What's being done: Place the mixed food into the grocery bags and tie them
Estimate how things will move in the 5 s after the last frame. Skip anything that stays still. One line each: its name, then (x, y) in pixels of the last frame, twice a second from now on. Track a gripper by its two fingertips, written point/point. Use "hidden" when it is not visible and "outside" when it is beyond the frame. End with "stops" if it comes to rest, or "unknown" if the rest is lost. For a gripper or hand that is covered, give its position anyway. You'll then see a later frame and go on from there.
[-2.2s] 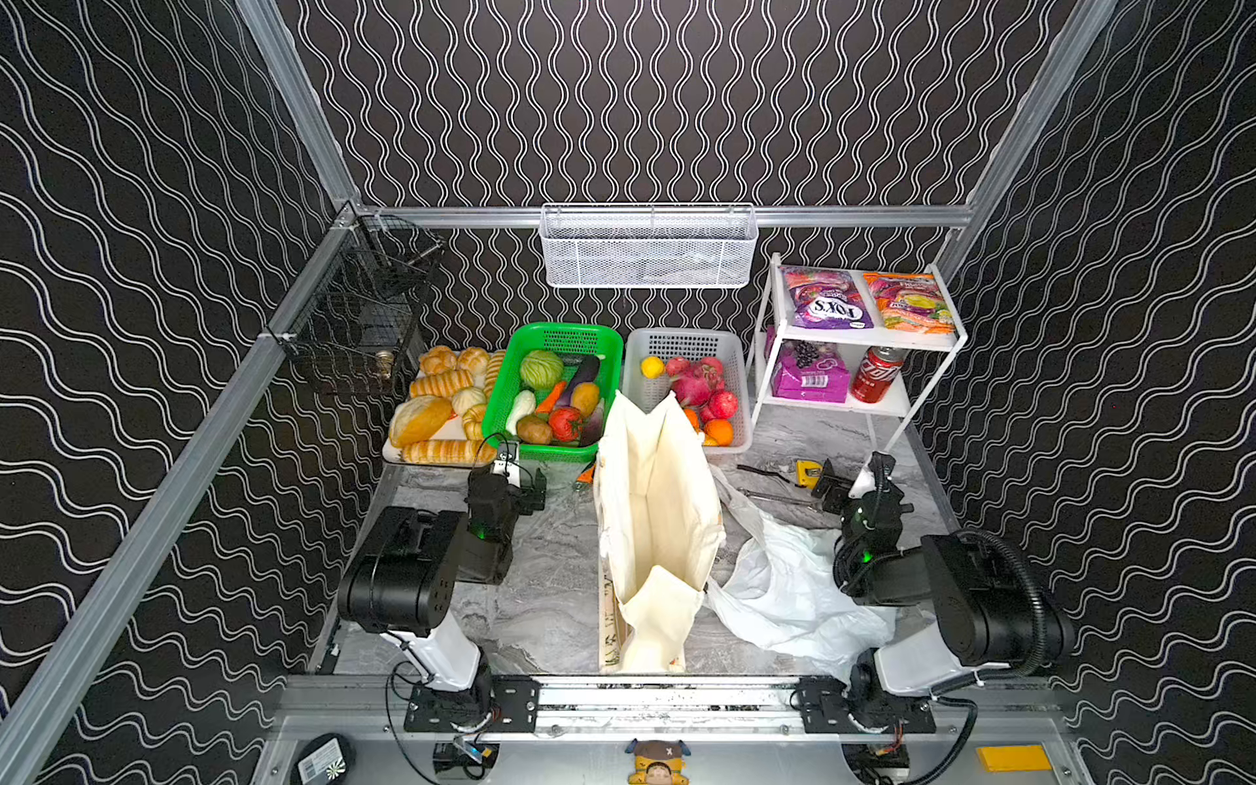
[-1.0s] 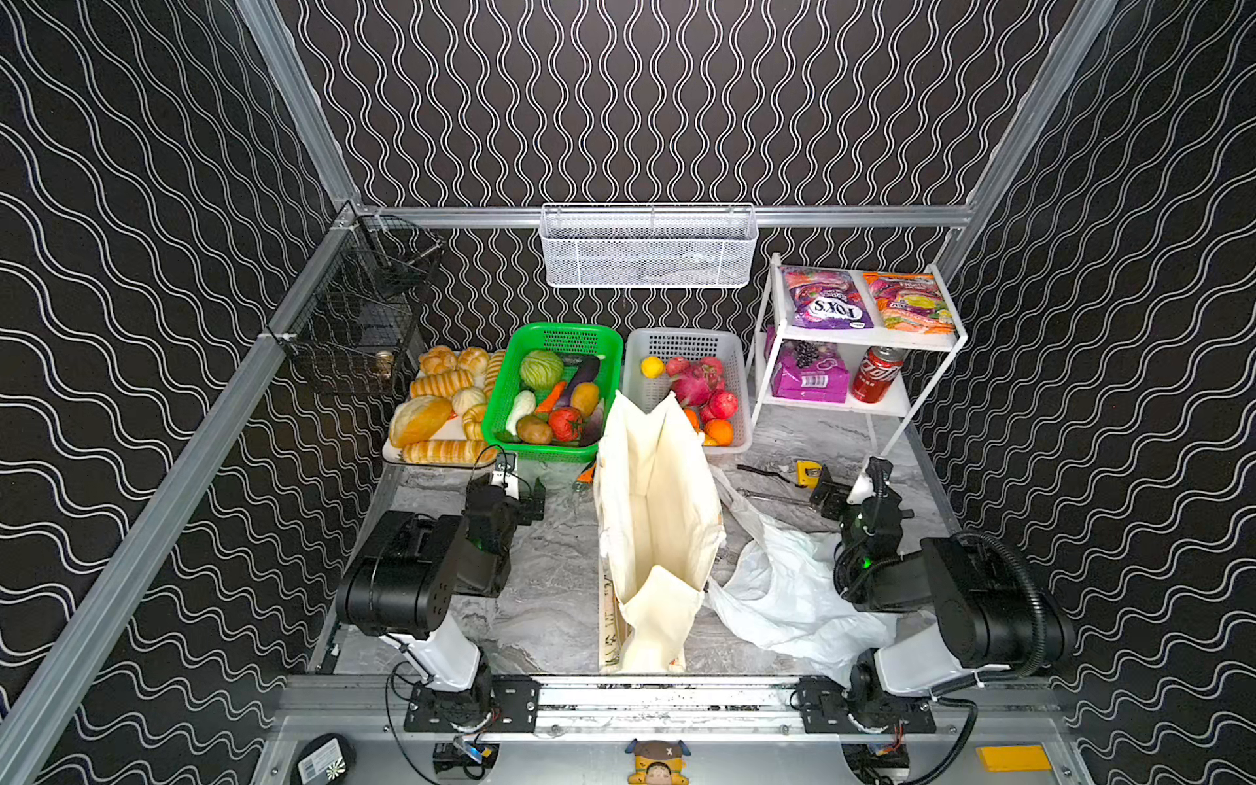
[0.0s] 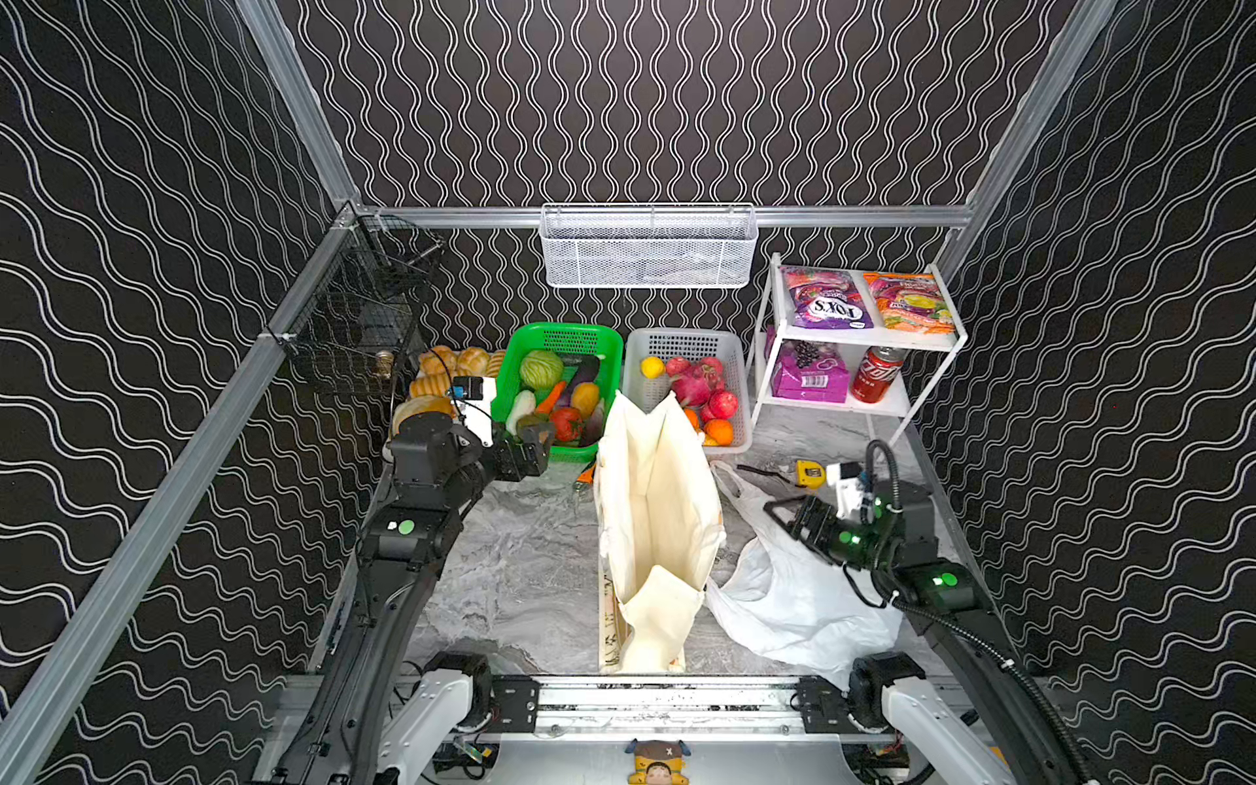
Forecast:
cream canvas tote bag: (653, 528) (653, 528) (655, 528) (662, 527) (667, 523) (671, 519) stops
white plastic bag: (799, 587) (819, 569) (871, 546) (878, 546) stops
robot's left gripper: (508, 426)/(555, 427) (554, 448)/(588, 448) (587, 462)/(619, 468) (618, 469)/(636, 472) (628, 472)/(629, 472) (647, 460)/(648, 460) (616, 461)/(639, 459) (580, 447)/(615, 451) (555, 440)/(596, 448) (554, 434)/(597, 441) (553, 429)/(596, 436)
robot's right gripper: (765, 507)/(786, 520) (811, 539)/(835, 568) (846, 458)/(874, 487) (736, 461)/(754, 473) (694, 481)/(694, 481) (739, 473)/(740, 473) (751, 435)/(781, 439) (881, 422)/(919, 438) (865, 399)/(902, 401) (863, 383)/(906, 383) (862, 372)/(908, 372)

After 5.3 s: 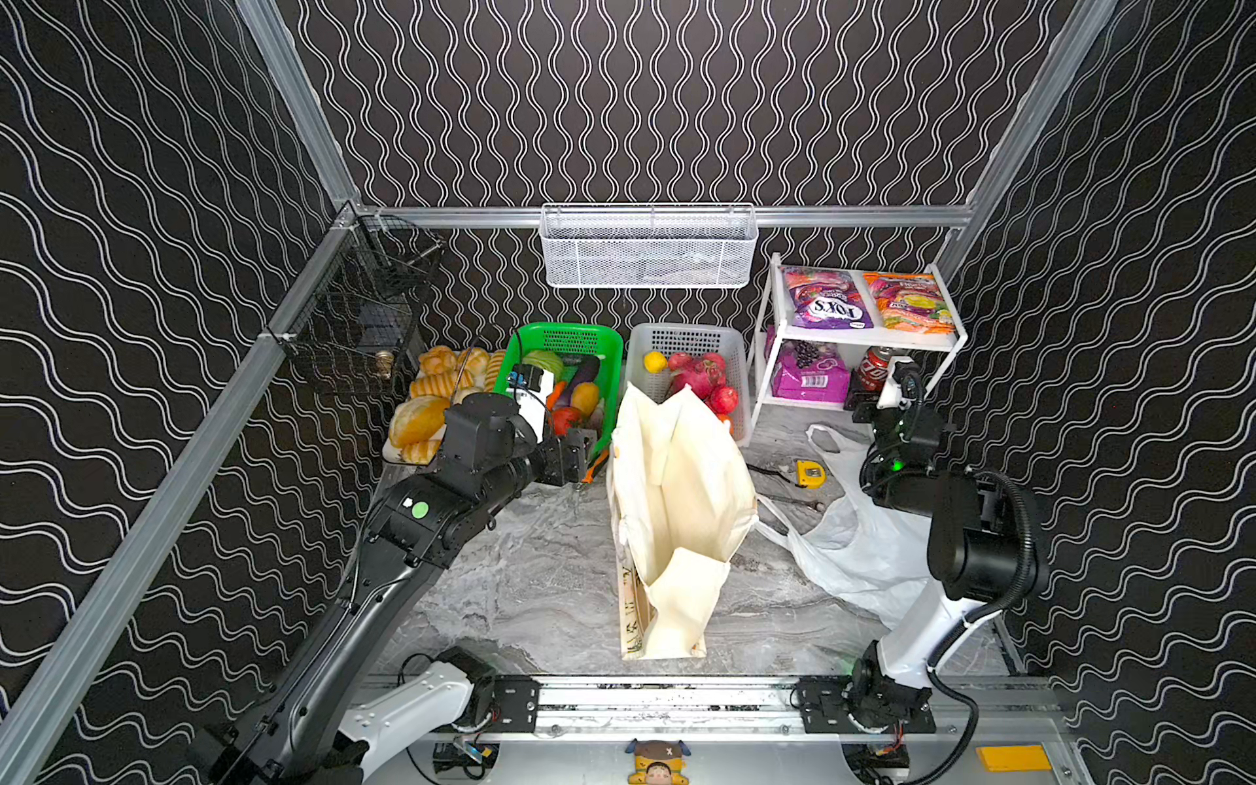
red soda can: (877, 371) (875, 375) (875, 396) (767, 422) (753, 437) (739, 452) (718, 459) (689, 454) (675, 453) (681, 463) (648, 469)
robot's left gripper: (552, 430)/(596, 436) (551, 431)/(595, 438) (581, 422)/(620, 436) (649, 401)/(684, 426) (698, 405)/(736, 448) (710, 416)/(741, 452) (720, 434)/(738, 457) (681, 429)/(709, 455) (661, 424)/(694, 443) (669, 437)/(702, 451) (635, 445)/(667, 454)
robot's right gripper: (861, 368)/(904, 368) (861, 380)/(890, 379) (849, 404)/(883, 393) (750, 447)/(767, 415) (715, 472)/(727, 433) (712, 480)/(722, 439) (714, 486)/(724, 444) (724, 478)/(748, 429) (715, 441)/(738, 439) (720, 439)/(721, 439) (728, 441)/(728, 441)

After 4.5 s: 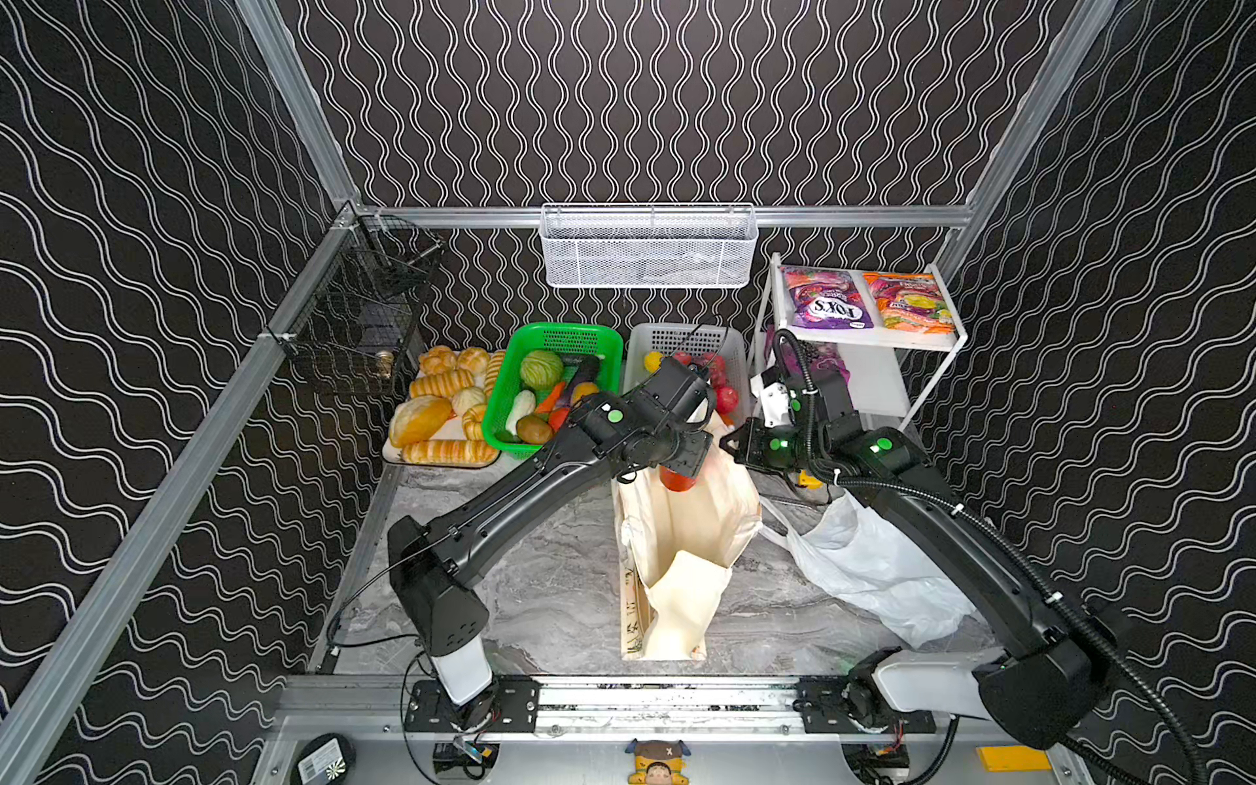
cream canvas tote bag: (681, 520) (673, 520) (666, 514) stops
red soda can: (681, 463) (648, 469) (663, 476) (666, 481) stops
robot's left gripper: (669, 437)/(702, 451) (635, 445)/(667, 454) (648, 451)/(679, 463) (655, 461)/(684, 476) (654, 461)/(683, 475) (652, 466)/(680, 477) (654, 462)/(682, 472) (655, 466)/(682, 478) (652, 465)/(686, 480) (649, 454)/(689, 472) (652, 434)/(697, 452)

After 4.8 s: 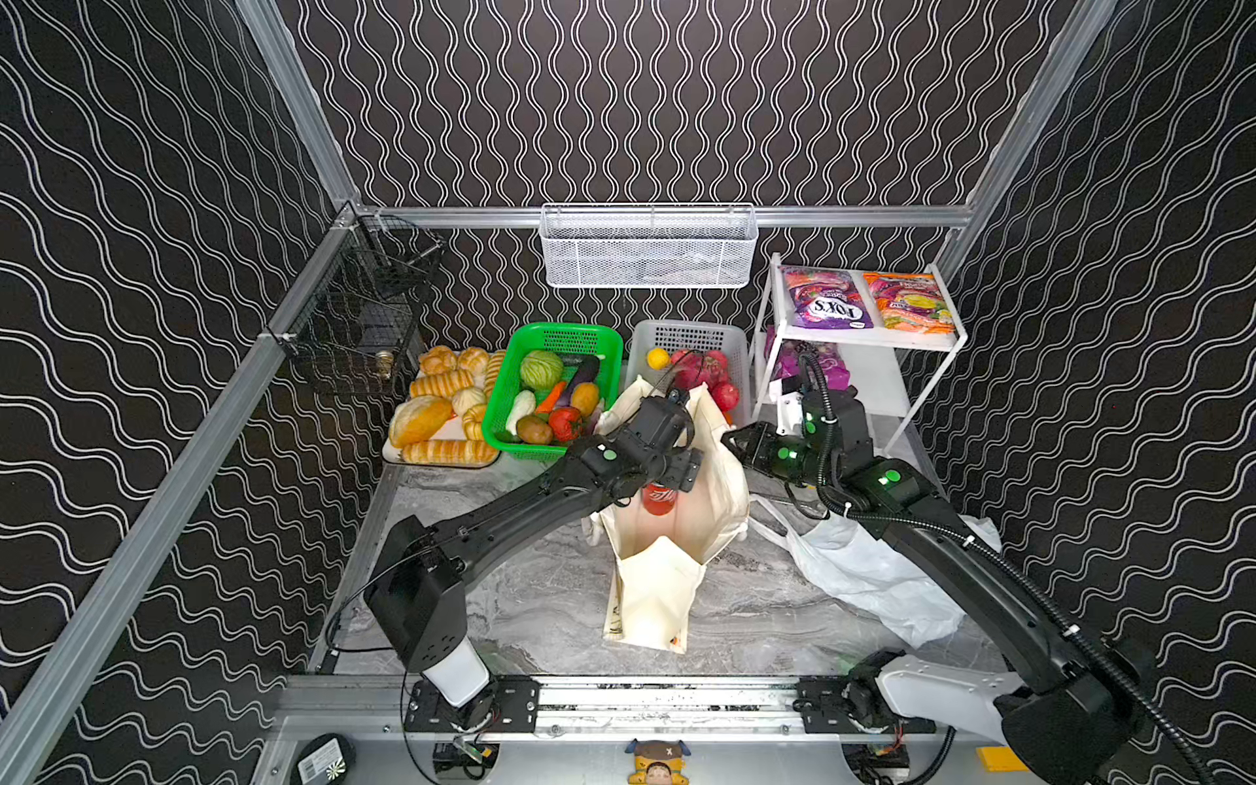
robot's left gripper: (651, 442)/(694, 460) (638, 413)/(686, 432) (573, 399)/(631, 410) (527, 422)/(581, 420) (533, 430)/(585, 427) stops
robot's right gripper: (723, 434)/(730, 437) (759, 410)/(780, 418) (851, 415)/(857, 434) (838, 390)/(835, 410) (833, 389)/(830, 398) (835, 397)/(835, 398) (844, 400)/(842, 412) (840, 384)/(836, 397) (838, 394)/(838, 394) (846, 404)/(843, 419) (846, 383)/(842, 409)

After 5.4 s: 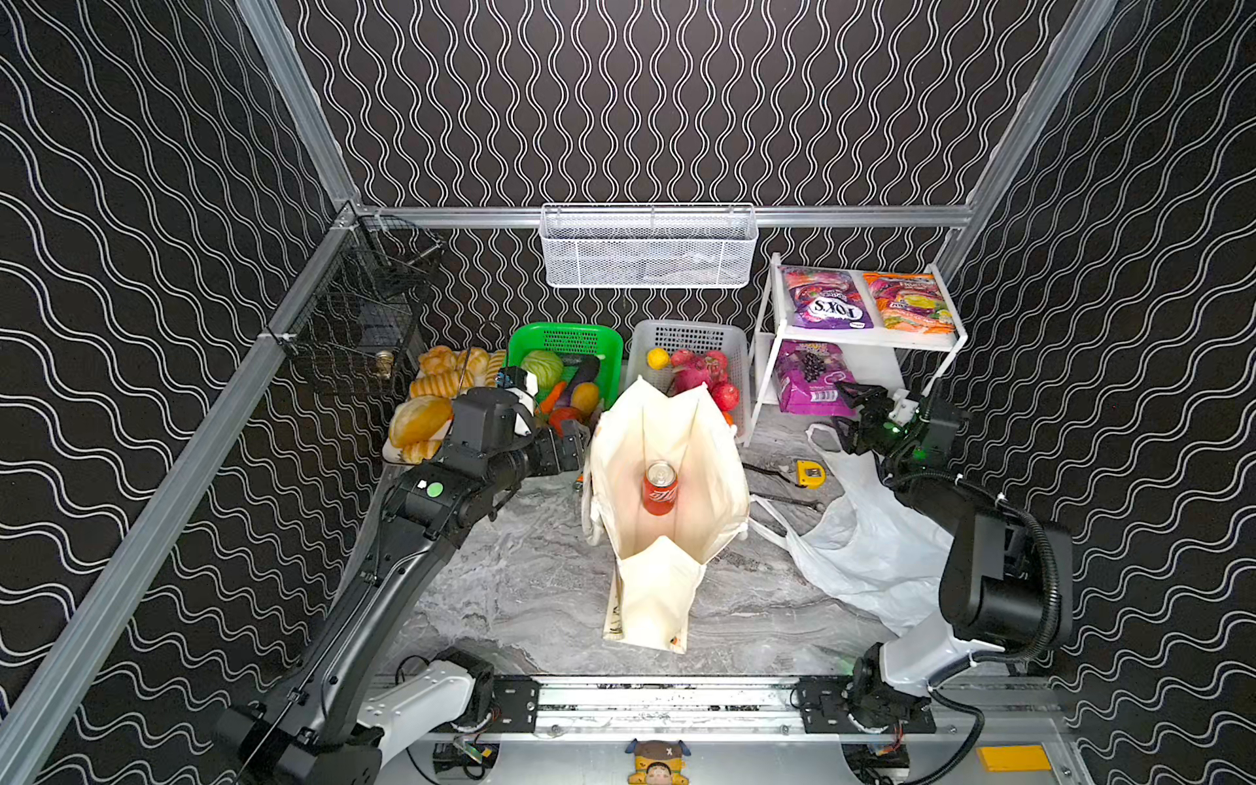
magenta grape candy packet: (816, 375) (816, 383) (816, 387) (816, 391) (822, 410) (827, 418) (815, 399) (745, 443) (712, 468) (686, 494) (668, 521)
robot's left gripper: (536, 438)/(588, 433) (539, 438)/(590, 434) (540, 438)/(591, 433) (540, 439)/(590, 434) (539, 440)/(589, 435) (546, 442)/(596, 441) (557, 455)/(603, 458) (565, 459)/(606, 461) (580, 469)/(610, 470) (597, 472)/(601, 472) (602, 470)/(602, 470)
robot's right gripper: (841, 382)/(838, 409) (835, 405)/(835, 410) (846, 388)/(853, 415) (841, 402)/(842, 404) (847, 420)/(848, 421) (856, 436)/(856, 437) (861, 414)/(861, 415) (774, 444)/(775, 445) (739, 462)/(741, 463) (688, 476)/(690, 476) (657, 527)/(659, 527)

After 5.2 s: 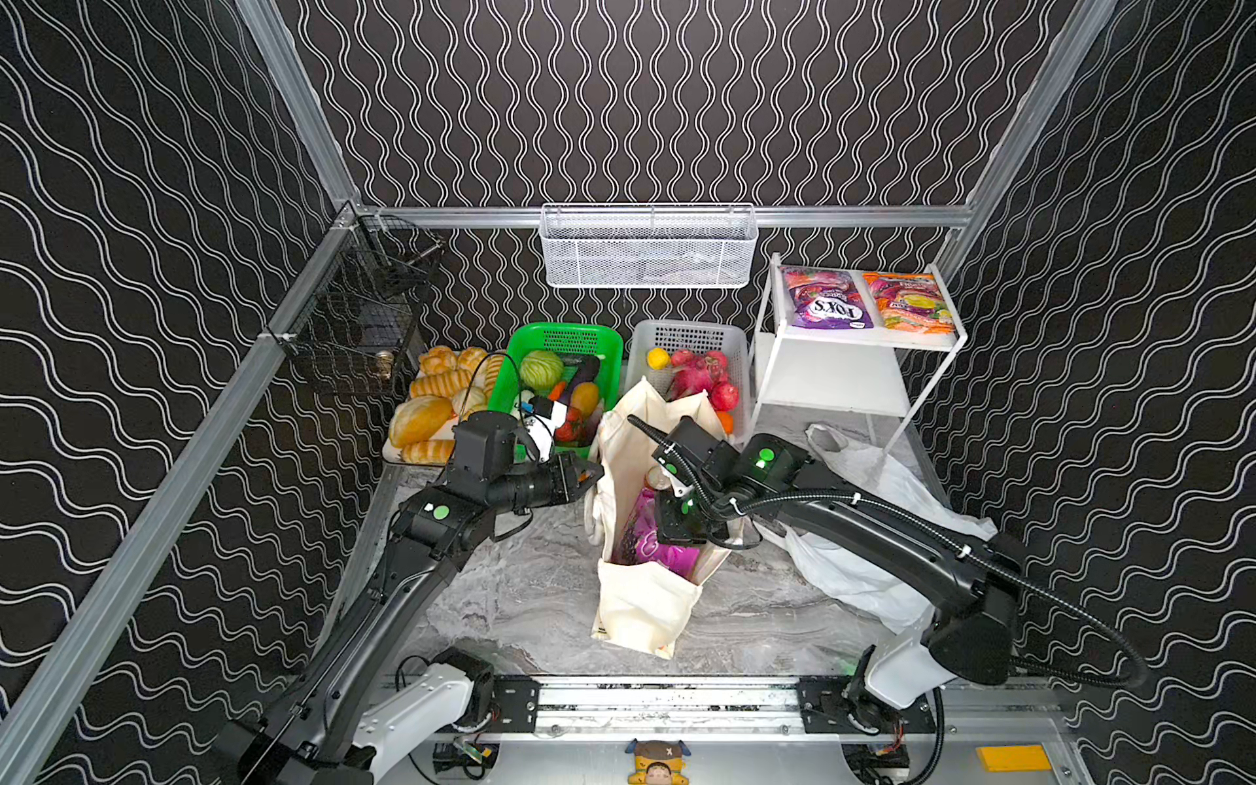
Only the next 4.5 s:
robot's left gripper: (602, 470)/(603, 470) (600, 467)/(601, 467) (597, 467)/(598, 467) (606, 474)/(606, 474) (606, 469)/(617, 468) (576, 463)/(603, 466) (564, 453)/(596, 455) stops
robot's right gripper: (653, 535)/(655, 535) (634, 507)/(658, 506) (730, 455)/(756, 464) (729, 451)/(729, 451) (749, 414)/(761, 414) (867, 323)/(883, 329) (862, 288)/(882, 299) (844, 289)/(867, 302) (836, 293)/(857, 303) (854, 292)/(856, 293)

